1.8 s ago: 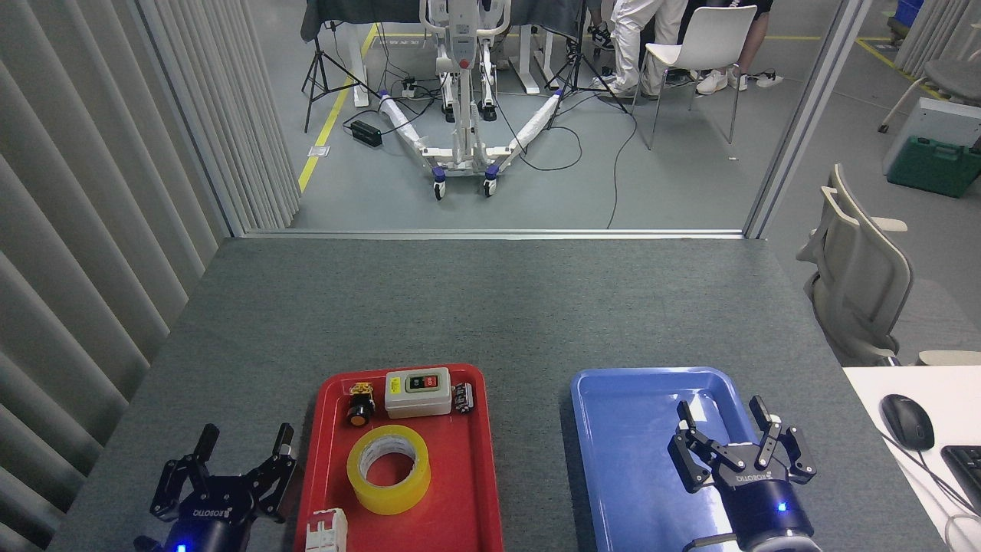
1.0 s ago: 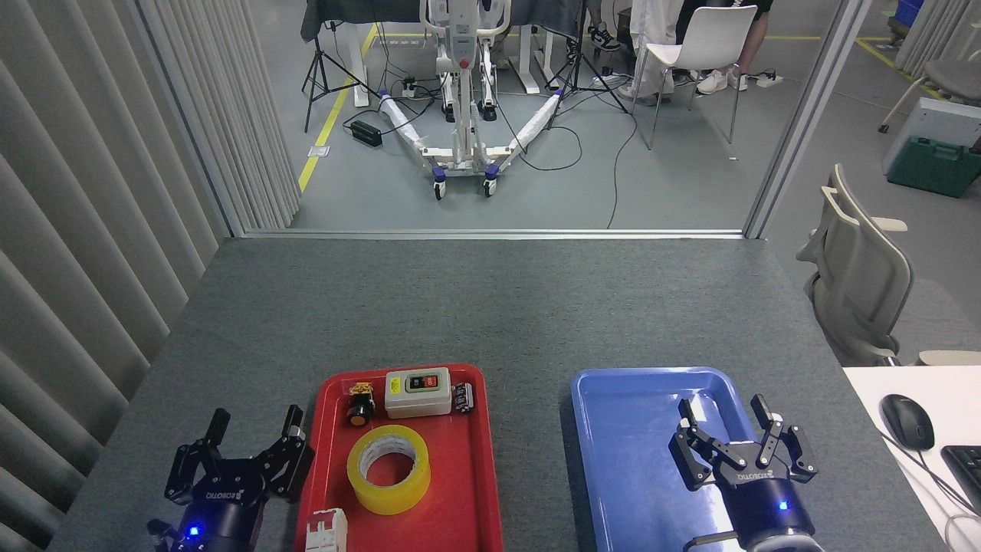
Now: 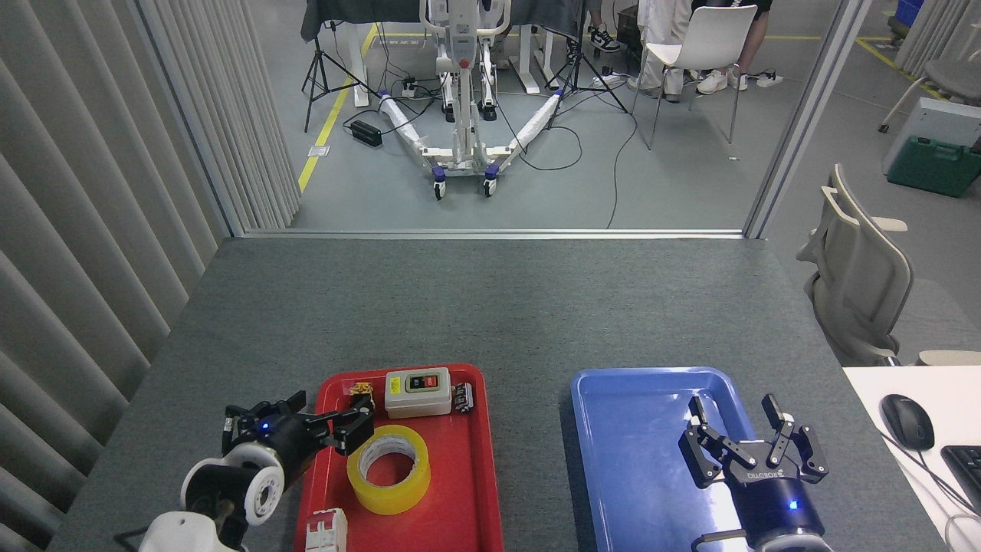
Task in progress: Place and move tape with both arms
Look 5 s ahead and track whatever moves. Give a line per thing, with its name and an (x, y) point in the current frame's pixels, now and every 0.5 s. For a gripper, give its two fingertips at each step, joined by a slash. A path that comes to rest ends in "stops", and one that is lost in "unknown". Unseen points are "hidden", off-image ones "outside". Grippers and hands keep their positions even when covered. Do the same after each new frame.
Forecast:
yellow tape roll: (389, 469) (389, 469) (389, 469) (401, 474) (457, 435) (516, 432) (563, 447) (571, 455) (575, 464) (575, 467) (580, 479)
robot's left gripper: (309, 396)/(368, 403) (331, 422)/(387, 433) (334, 439)/(386, 452) (373, 467)/(373, 467) (423, 412)/(423, 412) (511, 432)/(511, 432) (557, 428)/(557, 428) (570, 441)/(570, 441) (570, 444)/(570, 444) (570, 448)/(570, 448) (572, 457)/(572, 457)
robot's right gripper: (761, 396)/(694, 400) (762, 398)/(695, 402) (763, 400)/(696, 404) (771, 406)/(704, 409) (772, 408)/(705, 412) (761, 412)/(696, 420) (717, 434)/(669, 475) (737, 447)/(687, 485) (704, 473)/(651, 514) (629, 487)/(577, 537) (578, 494)/(542, 530)

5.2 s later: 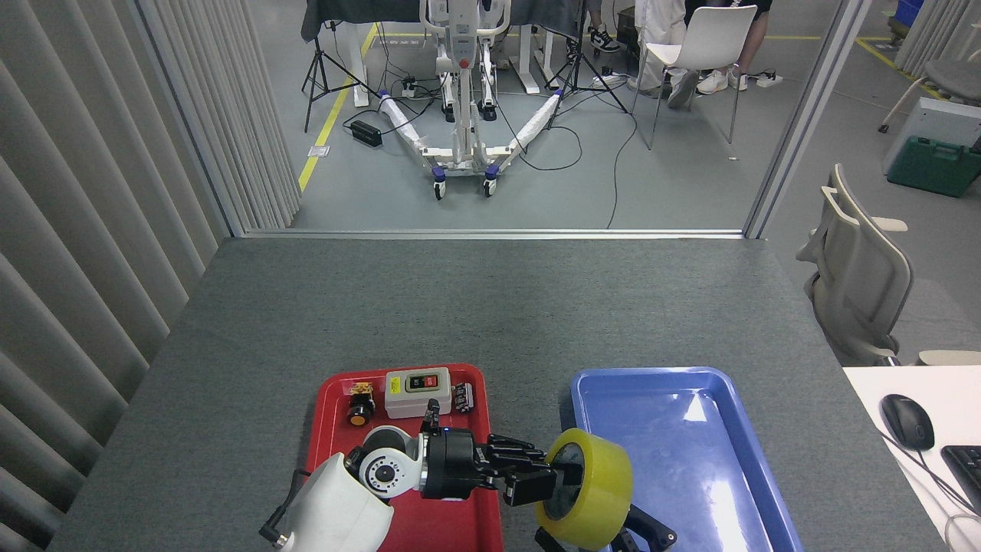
yellow tape roll: (584, 488) (634, 509) (744, 486) (725, 435) (704, 428) (695, 449) (689, 482) (703, 479) (712, 477) (695, 471) (690, 469)
robot's left gripper: (579, 469)/(579, 470) (554, 443)/(575, 475) (410, 357)/(444, 367) (278, 385)/(344, 385) (279, 392)/(345, 390) (304, 388)/(368, 391) stops
robot's right gripper: (571, 495)/(541, 525) (581, 514)/(568, 526) (713, 479)/(703, 483) (687, 439)/(673, 447) (672, 432)/(659, 441) (668, 457)/(643, 474) (686, 473)/(643, 503) (712, 467)/(656, 491) (717, 471)/(659, 488) (689, 473)/(632, 485) (686, 446)/(628, 457)

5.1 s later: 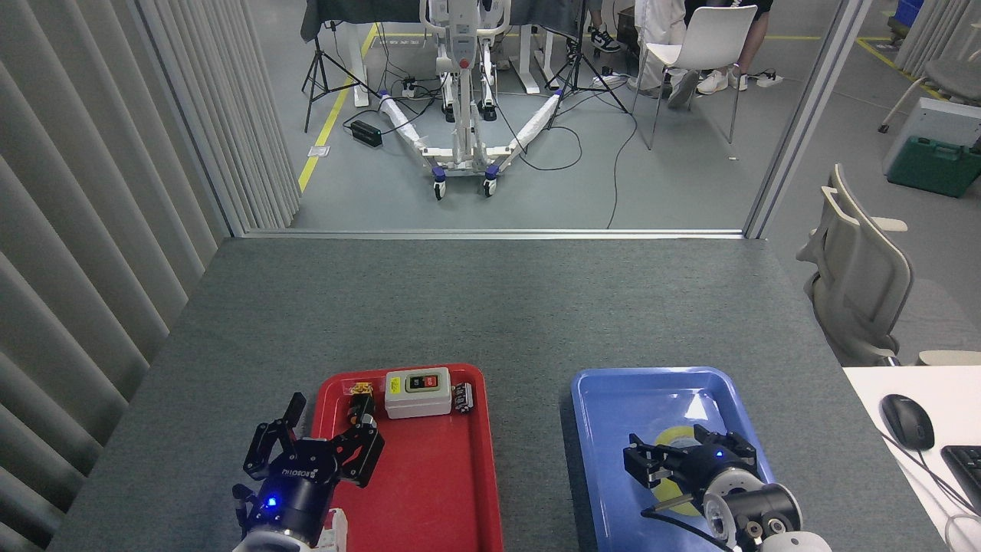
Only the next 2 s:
robot's left gripper: (306, 392)/(369, 394) (284, 388)/(347, 391) (266, 396)/(332, 400) stops
robot's right gripper: (692, 431)/(633, 442) (759, 387)/(692, 393) (777, 419)/(707, 420) (777, 421)/(707, 423) (772, 428)/(704, 430)

